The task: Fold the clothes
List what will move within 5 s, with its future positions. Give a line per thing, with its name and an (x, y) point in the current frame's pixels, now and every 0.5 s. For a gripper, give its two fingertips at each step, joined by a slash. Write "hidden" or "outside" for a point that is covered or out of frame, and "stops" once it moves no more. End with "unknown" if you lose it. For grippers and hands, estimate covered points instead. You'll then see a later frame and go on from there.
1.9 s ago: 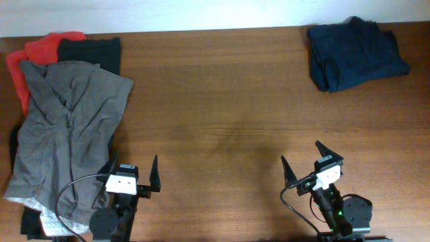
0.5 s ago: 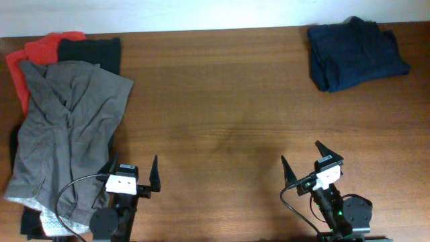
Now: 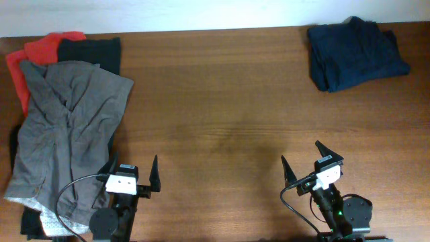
gray shorts: (68, 141) (68, 141) (68, 141) (68, 141) (68, 141) (68, 141) (68, 141) (89, 130) (141, 104) (168, 90) (109, 93)
red shirt with white lettering: (50, 104) (50, 104) (50, 104) (50, 104) (50, 104) (50, 104) (50, 104) (59, 104) (80, 103) (92, 102) (92, 102)
dark charcoal garment: (71, 128) (71, 128) (71, 128) (71, 128) (71, 128) (71, 128) (71, 128) (94, 115) (154, 82) (186, 59) (109, 60)
black garment: (62, 138) (62, 138) (62, 138) (62, 138) (62, 138) (62, 138) (62, 138) (69, 137) (87, 135) (98, 133) (98, 133)
robot's left gripper: (117, 152)/(154, 156) (117, 152)/(154, 156) (114, 150)/(151, 153) (104, 111)/(143, 114) (120, 75)/(154, 80) (126, 94)/(150, 97) (107, 97)/(125, 96) (117, 83)/(117, 83) (146, 15)/(146, 15) (154, 15)/(154, 15) (47, 25)/(47, 25)
robot's right gripper: (283, 156)/(316, 142) (283, 156)/(316, 142) (284, 154)/(318, 140) (282, 126)/(315, 108) (263, 93)/(286, 82) (257, 105)/(273, 100) (257, 107)/(273, 103) (259, 102)/(271, 98) (280, 85)/(292, 84) stops

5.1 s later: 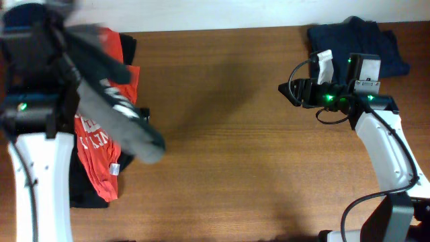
gray shorts: (94, 94) (77, 108) (104, 92) (153, 96) (168, 91) (204, 92) (205, 94) (207, 96) stops
dark charcoal garment: (91, 61) (74, 67) (40, 92) (54, 99) (57, 99) (64, 100) stops
robot's left gripper: (19, 28)/(19, 28) (42, 22)/(42, 22) (161, 3)/(161, 3) (227, 35)/(227, 35) (259, 18)/(259, 18) (292, 22)/(292, 22) (268, 25)/(297, 42) (149, 69)/(181, 69) (117, 110)/(152, 109) (112, 117)/(140, 118) (111, 109)/(132, 110)
robot's right gripper: (280, 88)/(291, 87) (279, 89)/(291, 89) (280, 89)/(292, 89) (288, 87)/(301, 88) (329, 83)/(340, 88) (332, 83)/(342, 89) (330, 83)/(343, 91) (296, 111)/(313, 117) (257, 127)/(280, 129) (257, 137)/(280, 138) (257, 138)/(280, 139)

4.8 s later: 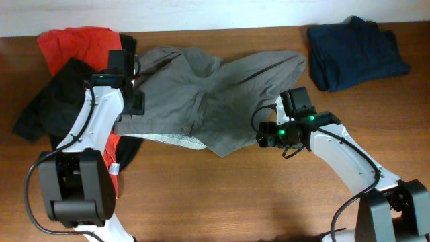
gray shorts: (208, 97) (209, 97) (210, 97) (216, 96) (224, 93) (231, 103) (237, 123) (244, 143) (246, 125) (247, 111) (247, 113)
robot's left gripper: (109, 107)/(135, 108) (126, 118)/(130, 118) (137, 110)/(137, 110) (153, 107)/(153, 107) (152, 91)/(152, 91) (147, 44)/(147, 44) (109, 41)/(109, 41) (118, 80)/(118, 80) (167, 75)/(167, 75) (168, 26)/(198, 29) (162, 58)/(192, 63)
robot's right gripper: (257, 138)/(280, 139) (258, 138)/(280, 139) (255, 134)/(274, 135) (244, 138)/(263, 136) (263, 142)/(263, 142) (343, 82)/(343, 82) (381, 100)/(381, 100) (373, 129)/(373, 129) (322, 74)/(323, 74) (269, 42)/(296, 39) (268, 77)/(292, 78)

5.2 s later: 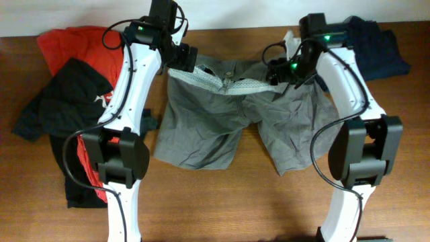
gray shorts: (247, 113) (247, 112) (247, 109) (246, 99) (245, 94) (245, 93) (245, 93) (245, 93) (245, 98) (246, 104) (247, 110)
robot's left gripper: (161, 57)/(191, 63) (166, 67)/(186, 74) (175, 57)/(175, 57) (165, 17)/(191, 22) (159, 43)/(189, 50) (157, 86)/(186, 94) (157, 88)/(186, 97) (131, 87)/(158, 87) (134, 92)/(160, 92) (134, 92)/(160, 93) (128, 88)/(154, 89)
robot's right gripper: (266, 80)/(289, 80) (271, 82)/(286, 80) (282, 71)/(282, 71) (274, 12)/(296, 11) (272, 54)/(304, 50) (259, 103)/(288, 99) (228, 130)/(255, 123) (207, 155)/(225, 151) (216, 153)/(223, 152) (242, 172)/(242, 172) (249, 176)/(250, 176)

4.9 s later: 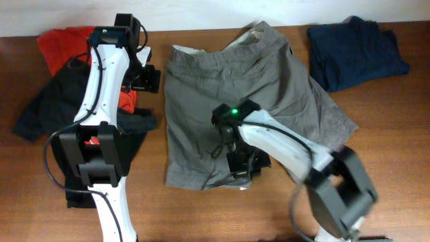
gray shorts: (247, 110) (246, 110) (245, 110) (245, 110) (245, 110) (223, 113) (223, 113) (223, 113) (218, 109) (220, 107) (222, 105)
robot's left gripper: (129, 90)/(155, 91) (118, 78)/(145, 78) (126, 68)/(151, 71) (158, 51)/(182, 66) (171, 62)/(179, 67) (127, 87)/(140, 85) (114, 77)/(137, 74) (126, 64)/(153, 66) stops
robot's right gripper: (250, 180)/(251, 180) (255, 154)/(270, 153) (287, 110)/(295, 112) (281, 117)/(295, 119) (275, 120)/(289, 120) (275, 109)/(289, 110) (272, 119)/(285, 121) (275, 128)/(289, 130) (276, 87)/(289, 88) (278, 70)/(296, 71) (277, 95)/(303, 101)

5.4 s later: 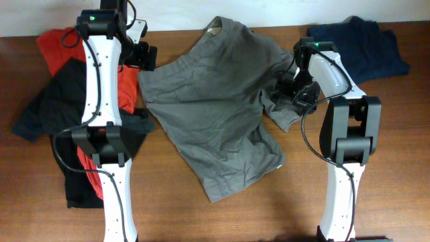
gray shorts: (224, 103) (228, 105) (251, 112) (251, 112) (236, 112) (223, 112) (219, 113) stops
robot's left gripper: (125, 63)/(155, 66) (125, 63)/(155, 66) (127, 62)/(155, 67) (168, 73)/(184, 90) (166, 94)/(166, 94) (115, 93)/(126, 92) (87, 52)/(117, 51) (80, 43)/(112, 42) (82, 45)/(114, 44) (85, 51)/(116, 50) (85, 51)/(115, 50)
robot's right gripper: (275, 105)/(299, 115) (303, 119)/(304, 119) (314, 110)/(340, 121) (314, 86)/(344, 93) (314, 85)/(344, 92) (312, 84)/(341, 91) (273, 108)/(304, 107) (207, 199)/(227, 178) (210, 211)/(226, 192) (214, 209)/(224, 193) (214, 203)/(224, 174)

